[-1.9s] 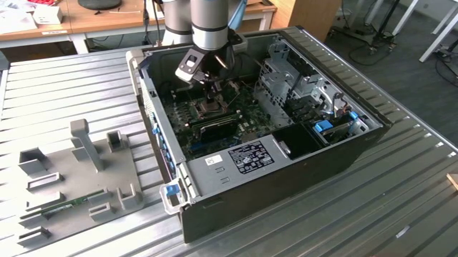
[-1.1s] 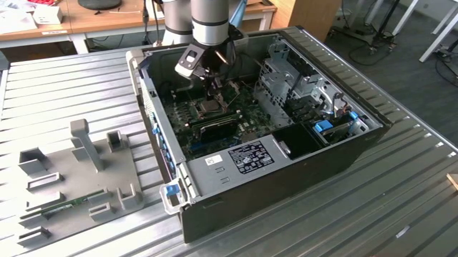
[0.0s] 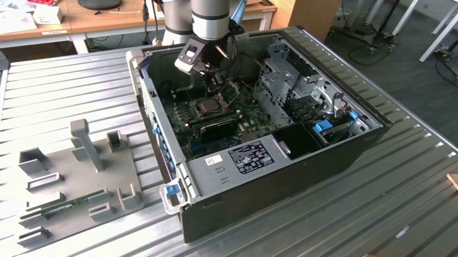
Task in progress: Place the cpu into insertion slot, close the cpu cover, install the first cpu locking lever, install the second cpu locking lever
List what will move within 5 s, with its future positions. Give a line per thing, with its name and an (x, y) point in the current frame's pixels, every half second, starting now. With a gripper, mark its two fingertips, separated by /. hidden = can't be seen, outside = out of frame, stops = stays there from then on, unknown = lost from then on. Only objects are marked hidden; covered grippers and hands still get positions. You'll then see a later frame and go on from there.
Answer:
gripper: (212, 96)/(212, 96) (212, 95)/(212, 95) (212, 94)/(212, 94) (212, 94)/(212, 94) (212, 93)/(212, 93) (212, 91)/(212, 91) (212, 90)/(212, 90) (212, 90)/(212, 89) (214, 89)/(214, 89) (219, 88)/(219, 88) (221, 87)/(221, 87)

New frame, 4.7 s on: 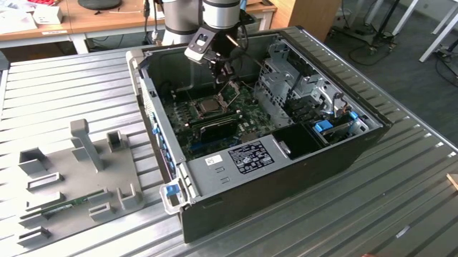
gripper: (220, 88)/(220, 88) (222, 87)/(222, 87) (225, 86)/(225, 86) (226, 86)/(226, 86) (226, 86)/(226, 86) (226, 86)/(226, 85) (228, 85)/(228, 85) (231, 84)/(231, 84) (233, 84)/(233, 84) stops

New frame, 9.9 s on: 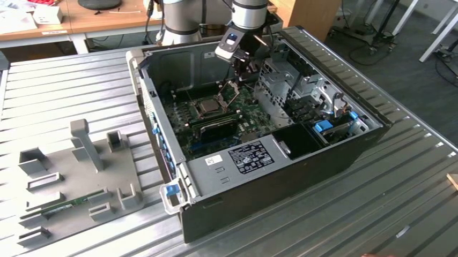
metal CPU cover frame: (228, 94) (226, 93) (224, 93) (221, 93) (210, 105) stops
gripper: (241, 84)/(241, 84) (237, 85)/(237, 85) (233, 87)/(233, 87) (228, 88)/(228, 88) (224, 89)/(224, 89) stops

